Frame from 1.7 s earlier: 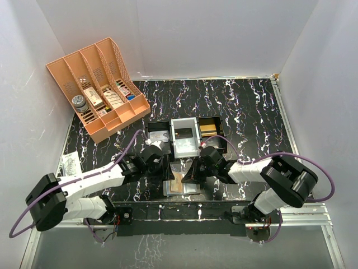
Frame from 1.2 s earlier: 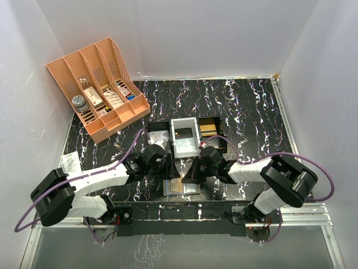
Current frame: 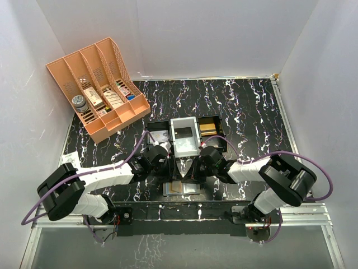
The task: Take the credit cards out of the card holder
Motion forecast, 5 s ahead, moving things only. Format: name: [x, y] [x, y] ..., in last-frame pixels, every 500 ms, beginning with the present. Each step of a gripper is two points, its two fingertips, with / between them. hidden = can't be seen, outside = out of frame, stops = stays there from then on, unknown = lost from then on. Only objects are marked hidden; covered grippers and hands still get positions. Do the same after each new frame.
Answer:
gold credit card: [177, 183] [180, 183] [184, 183] [188, 185] [192, 186] stops
robot's left gripper: [176, 180]/[183, 179] [178, 181]/[185, 180] [190, 185]/[198, 185] [177, 181]/[185, 181] [175, 181]/[185, 182] [182, 179]/[192, 180] [172, 174]/[181, 176] [170, 178]/[179, 179] [173, 181]/[177, 182] [173, 182]/[176, 183] [171, 183]/[174, 184]
robot's right gripper: [182, 181]/[183, 181] [184, 168]/[190, 172] [197, 164]/[206, 168] [193, 168]/[198, 170] [196, 182]/[200, 184] [199, 182]/[203, 183] [190, 177]/[193, 178] [186, 180]/[189, 182] [185, 181]/[187, 183] stops

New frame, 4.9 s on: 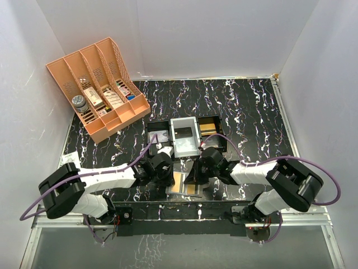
gold credit card: [176, 183] [176, 183] [176, 184] [176, 184] [176, 184] [177, 183] [178, 183] [179, 183] [180, 183] [182, 183] [185, 183]
robot's right gripper: [184, 182]/[185, 182] [183, 182]/[185, 182] [181, 182]/[184, 182] [183, 181]/[184, 181] [183, 180]/[186, 180] [183, 178]/[186, 179] [184, 179]/[186, 180] [183, 179]/[186, 180] [184, 180]/[186, 181] [187, 180]/[188, 181] [191, 180]/[192, 180]

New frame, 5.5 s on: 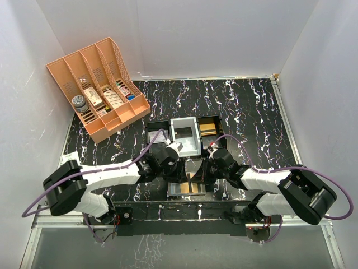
gold credit card: [186, 183] [186, 183] [186, 183] [189, 181] [192, 178] [199, 155] [206, 135] [204, 133] stops
robot's left gripper: [181, 179]/[187, 180] [180, 183]/[183, 183] [179, 183]/[182, 184] [179, 184]/[182, 184] [176, 184]/[179, 184] [168, 177]/[181, 178] [156, 174]/[175, 175] [139, 170]/[159, 168] [131, 169]/[152, 166] [132, 166]/[152, 164] [133, 166]/[153, 164]
robot's right gripper: [191, 180]/[192, 181] [190, 180]/[193, 181] [188, 180]/[193, 181] [186, 183]/[188, 184] [192, 182]/[192, 182] [200, 157]/[201, 158] [209, 137]/[210, 137] [204, 137]/[205, 137] [201, 138]/[202, 137] [209, 128]/[209, 127] [211, 128]/[211, 126]

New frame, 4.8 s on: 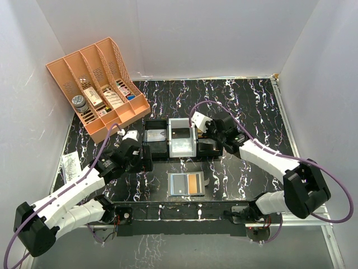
robot's left gripper: [132, 166]/[152, 164] [135, 165]/[155, 164] [136, 166]/[156, 165] [136, 167]/[155, 166] [136, 167]/[155, 166] [137, 167]/[157, 167] [144, 169]/[162, 166] [158, 169]/[173, 166] [164, 173]/[177, 169] [175, 175]/[187, 173] [183, 178]/[189, 178]
robot's right gripper: [211, 128]/[212, 127] [209, 129]/[209, 128] [207, 129]/[208, 127] [207, 135]/[209, 128] [205, 133]/[208, 124] [204, 122]/[212, 111] [201, 127]/[218, 125] [200, 162]/[206, 164] [199, 176]/[202, 176] [201, 184]/[204, 184] [202, 181]/[204, 182]

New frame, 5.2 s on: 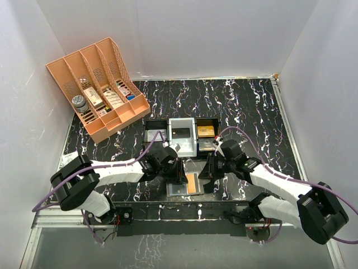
gold credit card: [192, 183] [192, 184] [191, 184] [190, 184] [189, 184] [187, 184] stops
robot's left gripper: [182, 182]/[187, 181] [182, 181]/[188, 181] [184, 183]/[189, 181] [184, 183]/[189, 182] [184, 184]/[185, 184] [180, 184]/[181, 183] [180, 184]/[181, 183] [176, 184]/[177, 184] [176, 185]/[177, 184] [177, 184]/[183, 182] [180, 185]/[185, 183]
robot's right gripper: [198, 177]/[200, 177] [198, 183]/[199, 184] [197, 183]/[199, 184] [197, 184]/[198, 184] [197, 184]/[198, 184] [196, 183]/[198, 183] [193, 179]/[195, 180] [192, 183]/[194, 184] [190, 175]/[193, 175] [190, 181]/[193, 182] [189, 182]/[191, 182]

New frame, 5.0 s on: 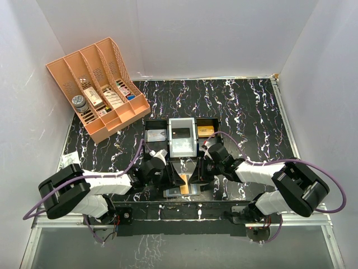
gold credit card: [185, 184] [183, 184] [181, 183] [180, 183] [173, 181] [167, 181] [167, 172] [169, 160] [174, 159] [181, 153] [199, 138]
robot's left gripper: [180, 185]/[185, 183] [183, 185]/[185, 184] [178, 184]/[179, 183] [181, 185]/[182, 184] [173, 182]/[174, 182] [167, 181]/[168, 181] [169, 178]/[170, 177] [168, 162]/[169, 162] [176, 160]/[176, 160] [176, 158]/[176, 158] [163, 159]/[172, 156]
robot's right gripper: [189, 182]/[192, 182] [189, 182]/[191, 183] [188, 182]/[190, 182] [188, 182]/[190, 182] [192, 179]/[195, 179] [182, 179]/[185, 179] [177, 167]/[188, 165] [181, 155]/[189, 154] [178, 155]/[179, 155] [178, 158]/[178, 158] [190, 143]/[191, 143]

